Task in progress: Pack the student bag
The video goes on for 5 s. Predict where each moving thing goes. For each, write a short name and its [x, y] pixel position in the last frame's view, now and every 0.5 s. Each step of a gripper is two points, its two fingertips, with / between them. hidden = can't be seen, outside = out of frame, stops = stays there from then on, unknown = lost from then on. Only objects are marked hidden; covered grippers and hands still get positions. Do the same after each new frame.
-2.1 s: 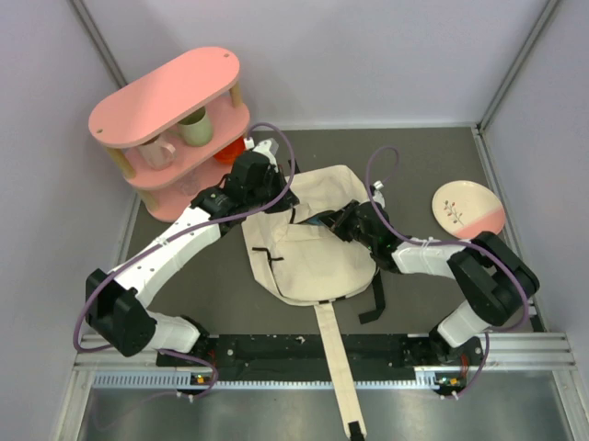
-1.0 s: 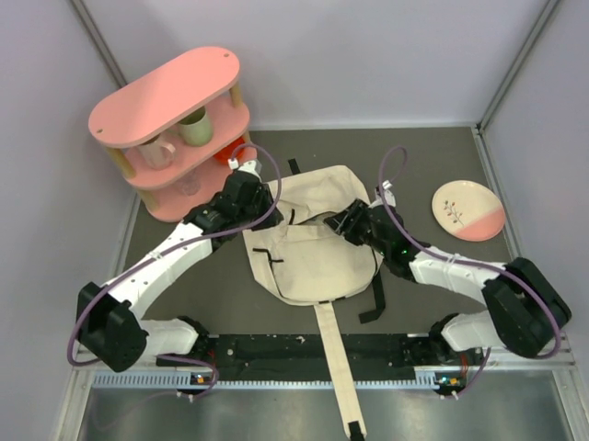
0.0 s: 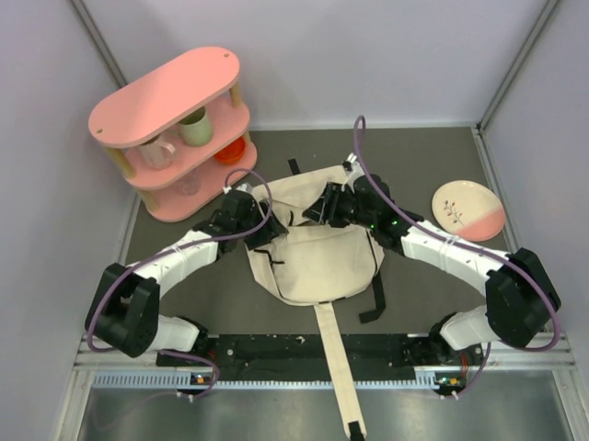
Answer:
robot's left gripper: [270, 240]/[286, 231] [281, 235]/[283, 234] stops
robot's right gripper: [304, 214]/[314, 215] [301, 215]/[311, 216] [297, 219]/[307, 220] [292, 214]/[302, 214] [293, 215]/[293, 215] [295, 216]/[295, 216] [290, 213]/[297, 214] [286, 218]/[292, 218] [293, 218]/[293, 218] [302, 215]/[302, 215] [317, 211]/[317, 211]

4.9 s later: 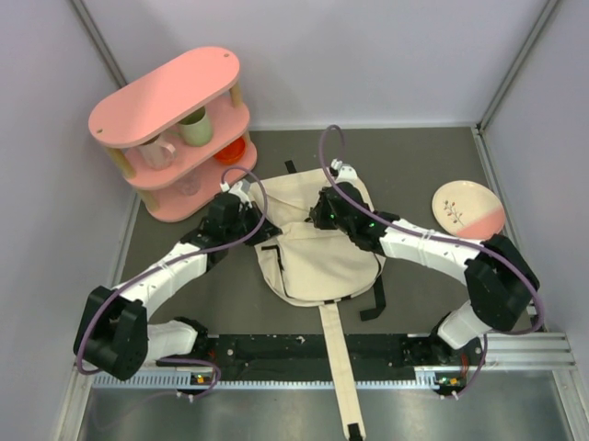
robot's left gripper: [280, 232]/[280, 232] [278, 235]/[278, 235] [277, 236]/[277, 236] [277, 236]/[277, 236] [277, 236]/[277, 236] [278, 236]/[278, 236] [277, 235]/[277, 235] [277, 235]/[277, 235] [278, 237]/[278, 237] [268, 229]/[285, 225] [252, 266]/[274, 259]
robot's right gripper: [312, 212]/[312, 212] [337, 207]/[337, 207] [314, 209]/[328, 210] [303, 222]/[313, 224] [303, 220]/[306, 221] [310, 213]/[310, 213] [338, 210]/[338, 210] [363, 212]/[363, 212] [366, 220]/[366, 220] [391, 220]/[414, 231] [375, 256]/[395, 268]

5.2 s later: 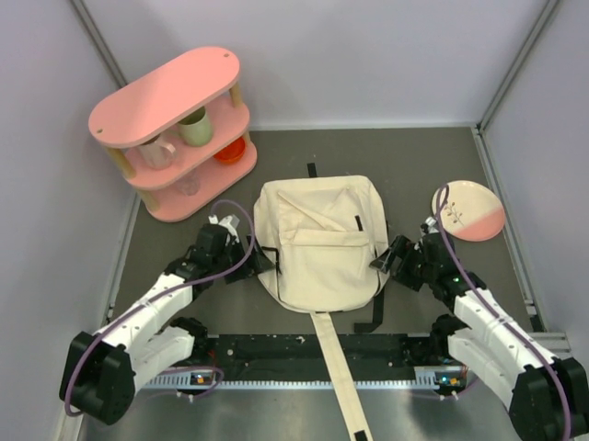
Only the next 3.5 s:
cream canvas backpack: [322, 242] [322, 221] [322, 201] [330, 175] [327, 199] [325, 222] stops
robot's left gripper: [252, 274]/[273, 266] [274, 274]/[278, 272] [281, 213]/[281, 213] [290, 175]/[290, 175] [292, 174]/[292, 174] [277, 247]/[283, 246] [258, 242]/[280, 236] [240, 236]/[267, 228]
robot's right gripper: [372, 264]/[392, 276] [369, 269]/[369, 269] [365, 207]/[365, 207] [371, 155]/[371, 155] [373, 153]/[373, 153] [370, 233]/[373, 235] [372, 231]/[387, 241] [371, 220]/[391, 230]

